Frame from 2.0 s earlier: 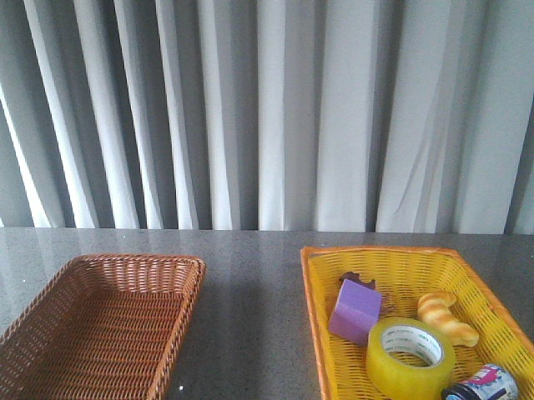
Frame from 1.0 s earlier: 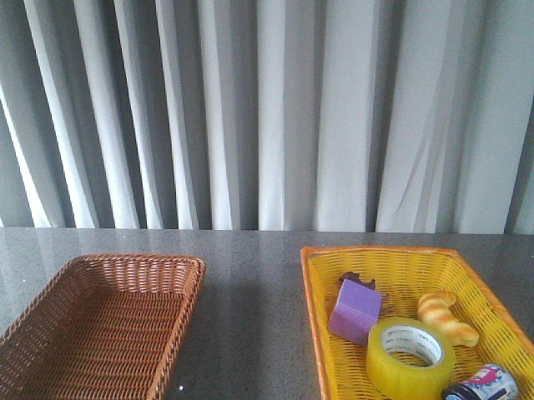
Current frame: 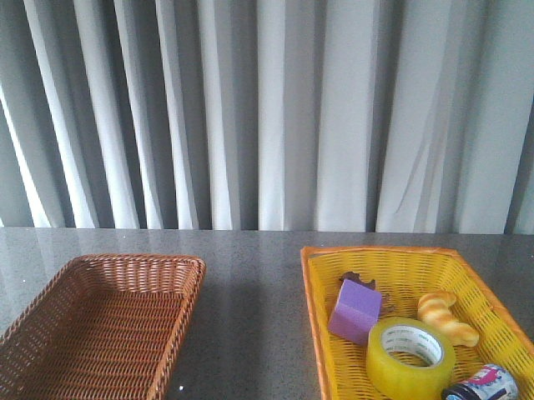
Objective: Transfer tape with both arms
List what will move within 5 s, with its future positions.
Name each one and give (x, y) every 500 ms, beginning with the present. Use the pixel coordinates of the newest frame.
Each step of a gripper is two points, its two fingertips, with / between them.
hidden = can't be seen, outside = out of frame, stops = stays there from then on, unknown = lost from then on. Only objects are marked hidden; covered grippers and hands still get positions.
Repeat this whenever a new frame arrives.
yellow tape roll: (411, 358) (411, 358) (411, 358) (411, 358) (411, 358) (411, 358) (411, 358) (382, 336) (313, 282) (264, 319) (248, 360)
robot's right gripper: outside outside outside outside (494, 205)/outside (427, 307)/(462, 304) (421, 346)/(453, 344) (432, 343)/(444, 342) (367, 214)/(377, 213) (268, 322)/(277, 317) (264, 338)/(273, 332)

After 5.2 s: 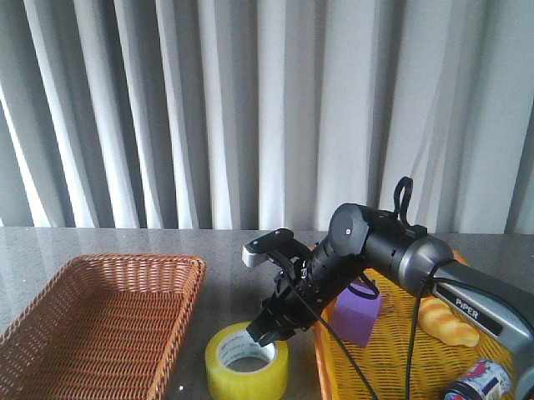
robot's left gripper: outside outside outside outside outside (73, 241)/(89, 253) (163, 236)/(187, 256) (199, 256)/(217, 276) (221, 302)/(237, 325) (223, 315)/(238, 338) (227, 329)/(240, 348)
robot's right gripper: (261, 338)/(275, 329) (264, 253)/(284, 244) (469, 103)/(476, 100) outside outside outside outside outside outside outside outside

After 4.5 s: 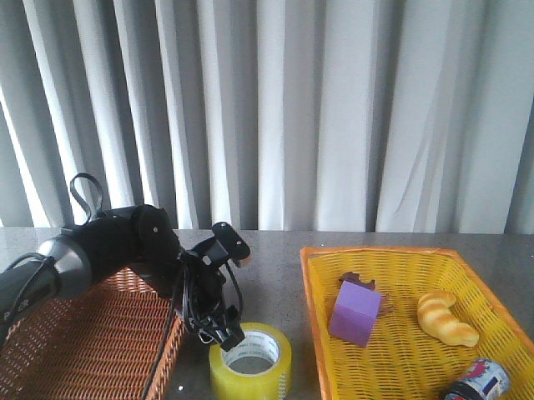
yellow tape roll: (250, 363) (246, 362) (251, 355) (247, 280) (159, 224) (95, 245) (100, 281) (105, 317) (106, 327) stops
robot's left gripper: (223, 315)/(237, 337) (227, 329)/(240, 349) (232, 334)/(238, 342) (256, 252)/(264, 259) (108, 189)/(117, 195) (75, 249)/(85, 252) (87, 295)/(97, 297) (86, 293)/(104, 295) (79, 239)/(89, 240) outside outside

